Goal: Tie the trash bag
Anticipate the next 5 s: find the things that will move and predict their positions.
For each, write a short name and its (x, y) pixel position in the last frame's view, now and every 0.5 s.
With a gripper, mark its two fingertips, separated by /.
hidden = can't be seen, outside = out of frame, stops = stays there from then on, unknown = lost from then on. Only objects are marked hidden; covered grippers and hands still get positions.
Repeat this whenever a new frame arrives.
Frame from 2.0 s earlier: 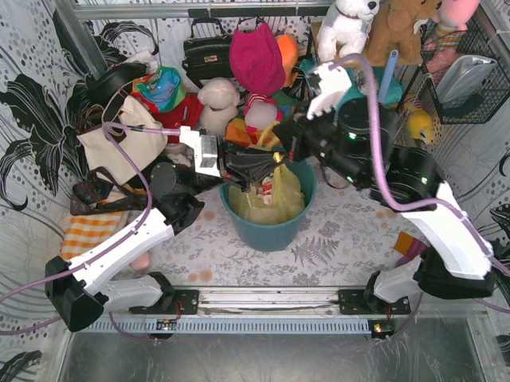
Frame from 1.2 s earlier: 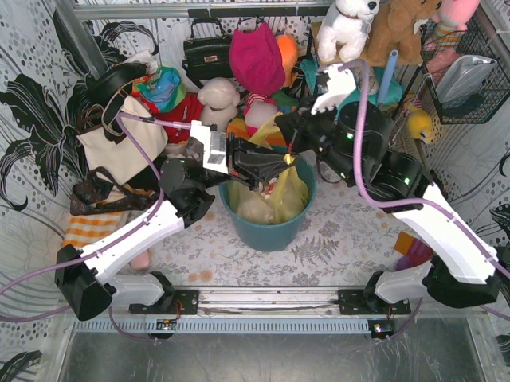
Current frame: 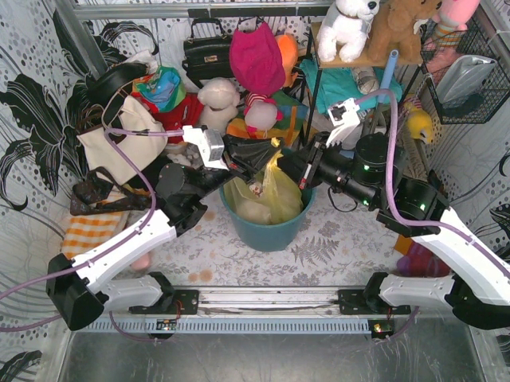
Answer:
robot's left gripper: (283, 138)/(283, 138) (280, 136)/(280, 136) (280, 137)/(280, 137) (276, 133)/(280, 138) (248, 129)/(262, 147) (251, 160)/(258, 173) (249, 173)/(256, 188) (242, 178)/(251, 196) (249, 180)/(257, 197) (267, 178)/(270, 184) (277, 170)/(280, 174)
robot's right gripper: (276, 160)/(276, 160) (264, 164)/(264, 164) (254, 169)/(254, 169) (254, 169)/(254, 169) (263, 170)/(263, 170) (271, 160)/(271, 160) (269, 158)/(269, 158) (268, 157)/(268, 157) (269, 157)/(269, 157) (266, 157)/(266, 157) (257, 162)/(257, 162)

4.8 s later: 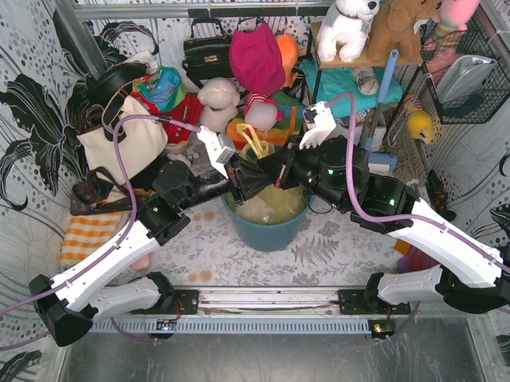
robot's left gripper: (276, 173)/(279, 178) (274, 169)/(279, 178) (252, 173)/(260, 187) (252, 163)/(256, 169) (250, 157)/(257, 164) (230, 155)/(241, 162) (242, 161)/(253, 169) (263, 173)/(264, 174) (253, 180)/(253, 180) (253, 189)/(253, 189) (253, 197)/(253, 197)
robot's right gripper: (259, 161)/(259, 161) (259, 167)/(259, 167) (258, 169)/(258, 169) (247, 176)/(247, 176) (250, 174)/(250, 174) (259, 174)/(259, 174) (264, 178)/(264, 178) (266, 176)/(266, 176) (263, 183)/(263, 183) (258, 168)/(258, 168) (268, 166)/(268, 166)

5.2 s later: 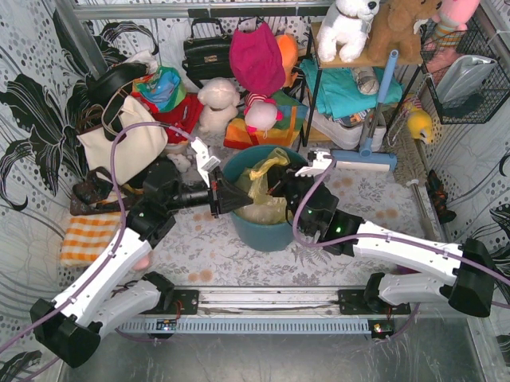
robot's left gripper: (255, 200)/(255, 200) (257, 201)/(257, 202) (237, 173)/(247, 185) (251, 157)/(260, 171) (253, 156)/(261, 169) (251, 158)/(260, 172) (259, 175)/(259, 175) (260, 187)/(260, 188) (255, 186)/(258, 193) (235, 169)/(241, 176) (242, 158)/(250, 163)
robot's right gripper: (267, 163)/(267, 163) (255, 165)/(255, 165) (255, 163)/(255, 163) (255, 163)/(255, 163) (255, 163)/(255, 163) (256, 162)/(256, 162) (257, 162)/(257, 162) (254, 160)/(254, 160) (249, 168)/(249, 168) stops

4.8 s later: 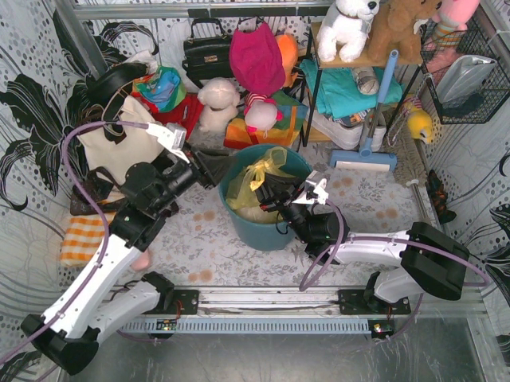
yellow trash bag: (259, 188) (259, 188) (259, 188) (259, 188) (256, 190) (254, 189) (255, 187) (253, 188) (252, 189) (249, 191) (249, 192)
teal trash bin: (266, 197) (266, 197) (266, 197) (266, 197) (264, 199) (261, 197) (258, 197) stops
robot's left gripper: (230, 152)/(239, 157) (248, 165)/(254, 169) (253, 173)/(254, 176) (249, 175)/(249, 175) (244, 167)/(244, 167) (242, 168)/(243, 169) (258, 189)/(259, 190) (244, 196)/(245, 197) (231, 153)/(236, 156) (249, 170)/(252, 174) (239, 142)/(249, 150)
robot's right gripper: (249, 169)/(249, 169) (249, 169)/(249, 169) (249, 169)/(249, 169) (249, 172)/(251, 170) (253, 171)/(253, 171) (247, 170)/(247, 170) (239, 172)/(239, 172) (240, 173)/(240, 173) (240, 174)/(240, 174) (235, 175)/(235, 175) (245, 176)/(245, 176)

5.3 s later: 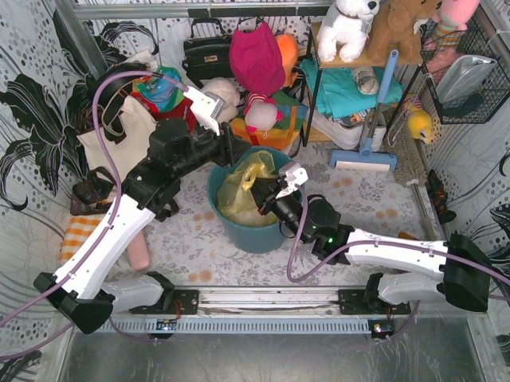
robot's left gripper: (242, 138)/(252, 144) (241, 161)/(248, 167) (251, 162)/(257, 169) (203, 152)/(215, 156) (215, 175)/(219, 172) (223, 171)/(222, 169) (225, 174)/(225, 172) (228, 169)/(227, 168) (228, 169)/(228, 169) (227, 162)/(227, 162) (230, 146)/(230, 146)
robot's right gripper: (245, 178)/(245, 178) (229, 171)/(229, 171) (226, 169)/(226, 169) (228, 171)/(228, 171) (228, 173)/(228, 173) (228, 173)/(228, 173) (229, 172)/(229, 172) (229, 172)/(229, 172) (229, 172)/(229, 172) (238, 175)/(240, 174) (256, 176)/(262, 171)

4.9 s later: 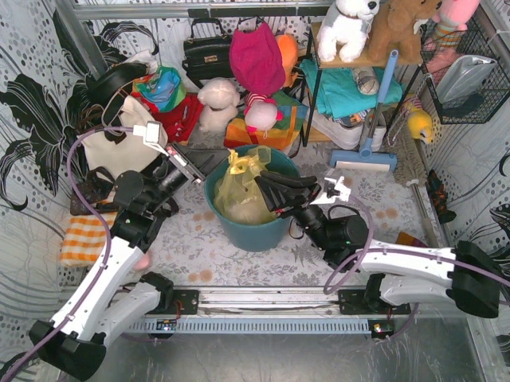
robot's left gripper: (229, 150)/(229, 150) (233, 144)/(233, 144) (234, 143)/(234, 143) (234, 144)/(234, 144) (227, 139)/(227, 139) (226, 143)/(230, 144) (234, 160)/(242, 166) (239, 166)/(248, 173) (238, 169)/(247, 177) (244, 174)/(249, 180) (247, 172)/(247, 172)
robot's right gripper: (256, 176)/(260, 173) (244, 181)/(254, 169) (243, 171)/(251, 161) (234, 159)/(238, 154) (269, 149)/(269, 149) (278, 163)/(278, 163) (275, 164)/(275, 164) (274, 164)/(274, 164) (273, 165)/(273, 165) (270, 166)/(270, 166) (255, 179)/(255, 179)

